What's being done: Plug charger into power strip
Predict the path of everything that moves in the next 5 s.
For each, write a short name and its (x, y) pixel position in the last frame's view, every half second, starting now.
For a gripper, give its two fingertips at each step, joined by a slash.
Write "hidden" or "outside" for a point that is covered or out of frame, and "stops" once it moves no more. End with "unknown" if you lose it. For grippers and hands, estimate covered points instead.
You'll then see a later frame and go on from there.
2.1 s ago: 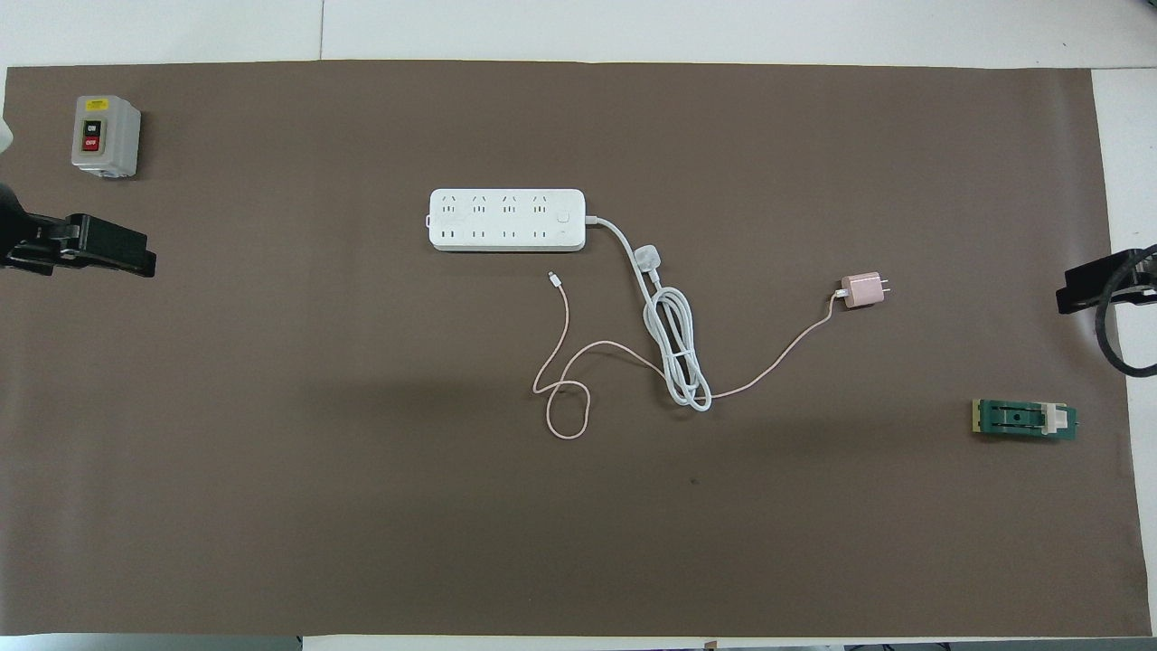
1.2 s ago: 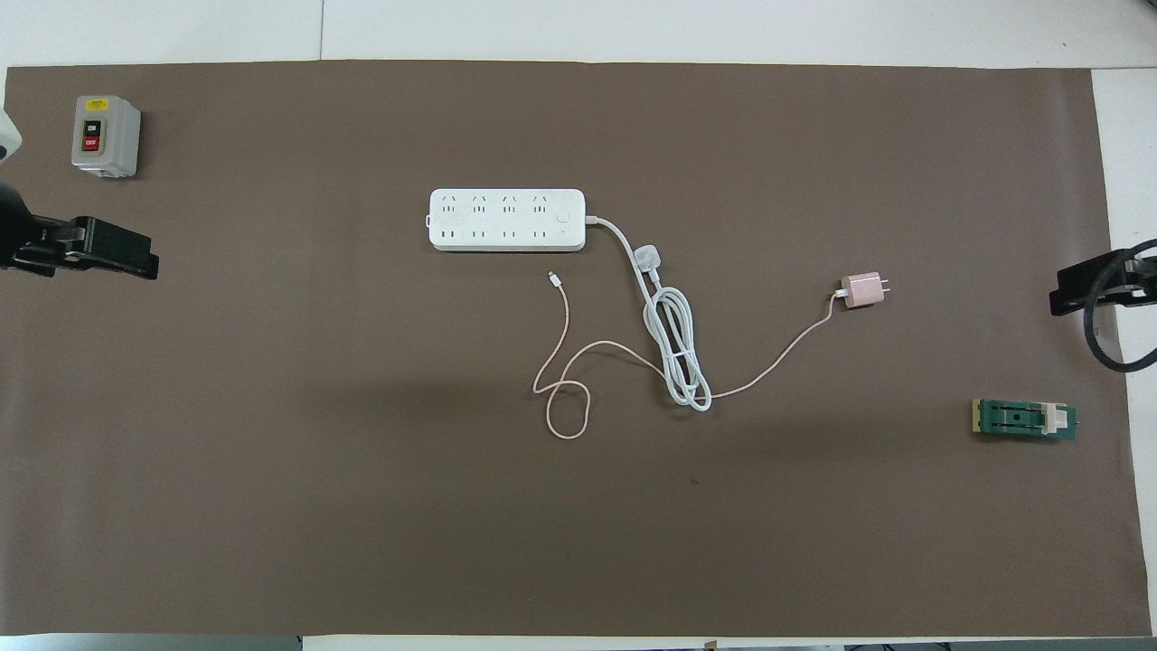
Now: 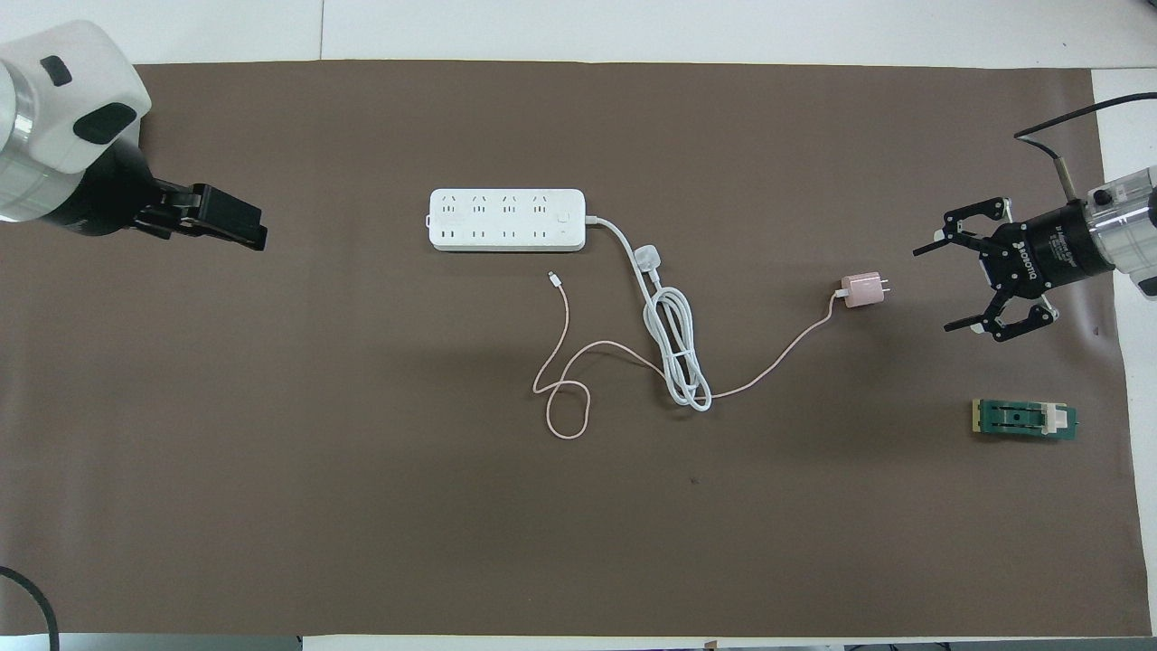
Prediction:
pink charger with cable: (862, 289) (862, 289) (862, 289) (862, 289) (862, 289) (858, 285) (818, 251) (716, 217) (597, 190) (533, 191) (468, 213)
robot's left gripper: (291, 236)/(213, 232) (306, 191)/(280, 226) (345, 148)/(355, 190) (364, 142)/(380, 187) (370, 147)/(387, 192) (402, 152)/(424, 193) (426, 172)/(446, 207) (431, 176)/(446, 211) (442, 180)/(458, 212) stops
robot's right gripper: (934, 325)/(908, 259) (901, 321)/(878, 260) (883, 325)/(862, 266) (881, 321)/(863, 262) (874, 316)/(860, 268) (866, 304)/(857, 274) (834, 268)/(826, 234) (728, 221)/(722, 184) (603, 215)/(599, 176) (521, 214)/(520, 175) (479, 236)/(476, 197)

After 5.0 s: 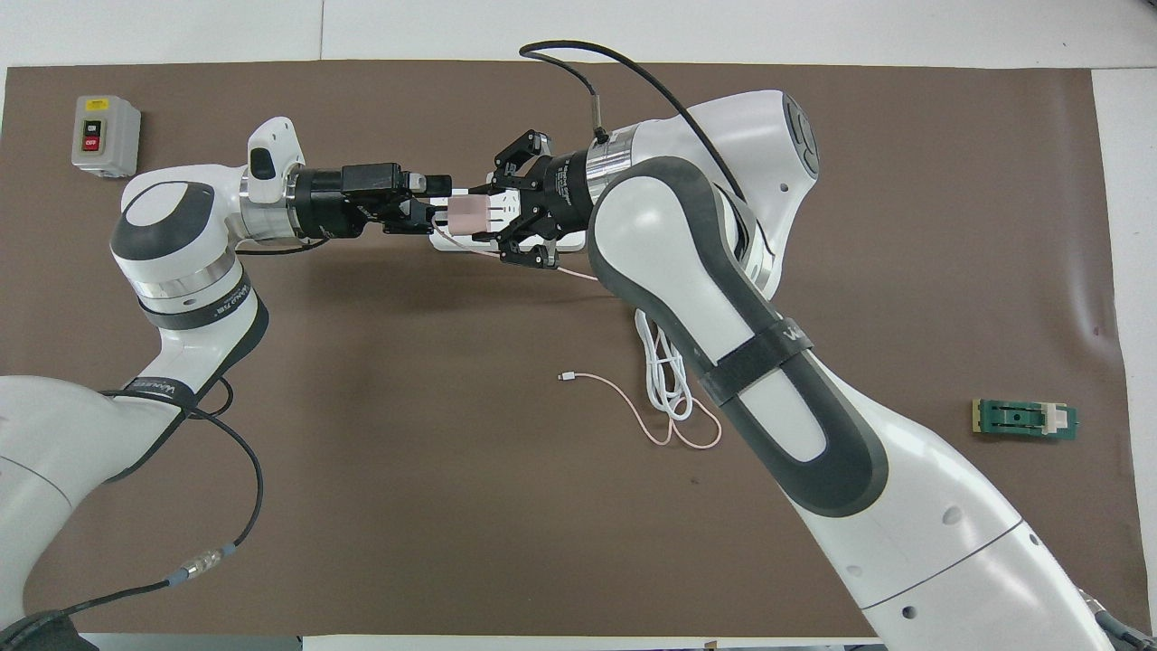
pink charger with cable: (468, 213) (472, 210) (475, 208) (475, 208) (475, 206) (456, 208) (381, 222) (246, 238) (150, 238) (125, 227) (137, 217)
robot's left gripper: (449, 185)/(465, 212) (454, 188)/(469, 214) (457, 197)/(471, 219) (472, 203)/(477, 211) (470, 200)/(474, 207) (463, 203)/(466, 209) (391, 222)/(387, 225) (237, 242)/(226, 243) (151, 241)/(132, 239) (112, 233)/(89, 234) (144, 208)/(117, 218)
robot's right gripper: (479, 236)/(476, 197) (481, 233)/(479, 194) (484, 231)/(481, 191) (484, 230)/(483, 191) (491, 235)/(490, 174) (575, 181)/(583, 101) (734, 155)/(740, 69) (824, 199)/(798, 117) (956, 221)/(893, 168) (1073, 229)/(986, 220) (1151, 282)/(1055, 288)

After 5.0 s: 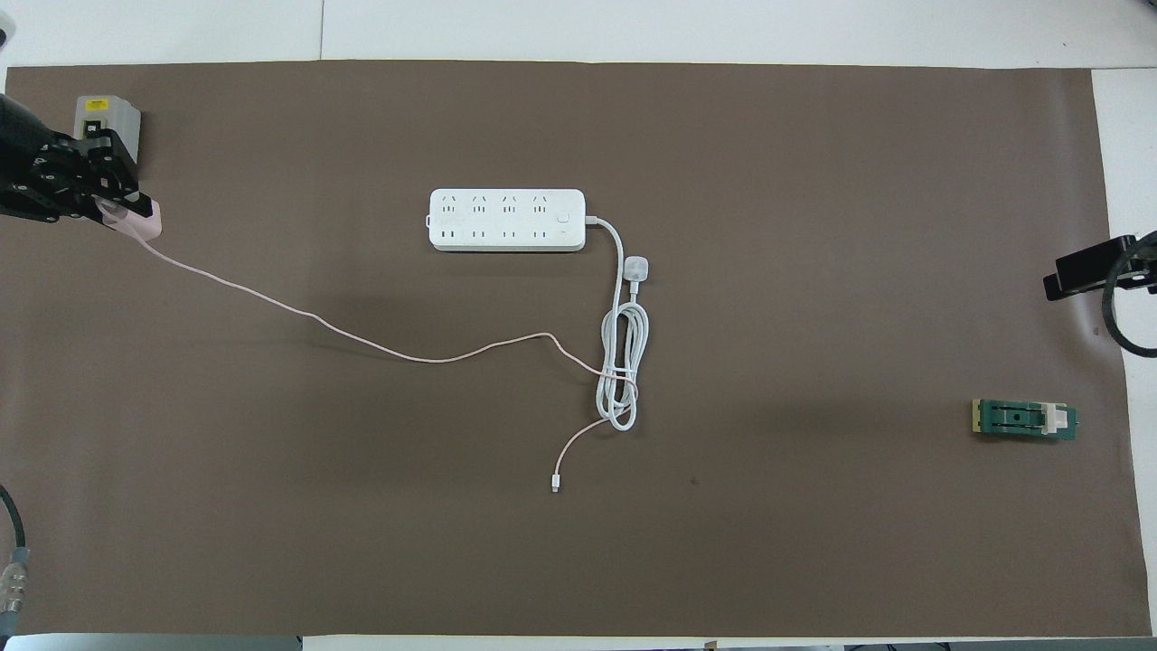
pink charger with cable: (136, 217) (234, 195) (338, 186) (405, 189) (433, 199) (441, 204) (445, 212) (443, 221) stops
robot's left gripper: (143, 208)/(116, 218) (247, 184)/(225, 203) (339, 176)/(327, 198) (402, 176)/(398, 199) (433, 190)/(432, 212) (438, 196)/(438, 217) (440, 200)/(440, 221) (438, 210)/(438, 231) (440, 205)/(439, 226) (442, 204)/(441, 225) (442, 214)/(441, 235)

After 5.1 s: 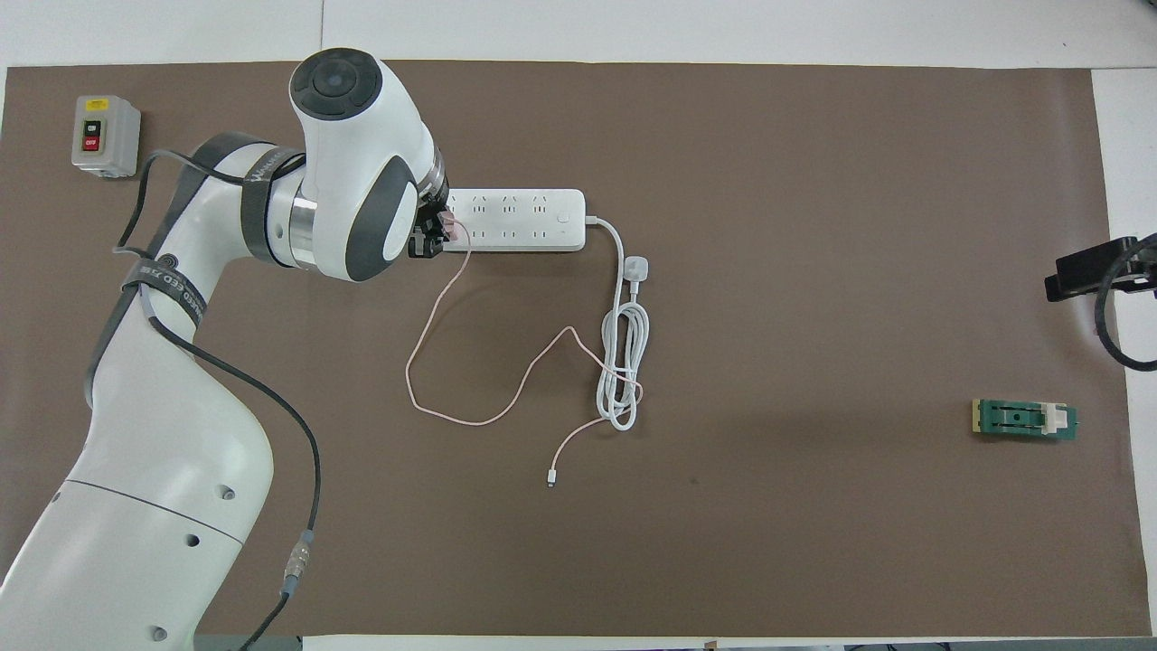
robot's left gripper: (443, 215)/(441, 236) (444, 216)/(443, 237) (445, 218)/(444, 240) (431, 185)/(429, 238) (350, 134)/(329, 206) (207, 147)/(146, 203) (106, 181)/(23, 216) (64, 189)/outside (36, 214)/outside (73, 275)/outside (135, 292)/(39, 294)

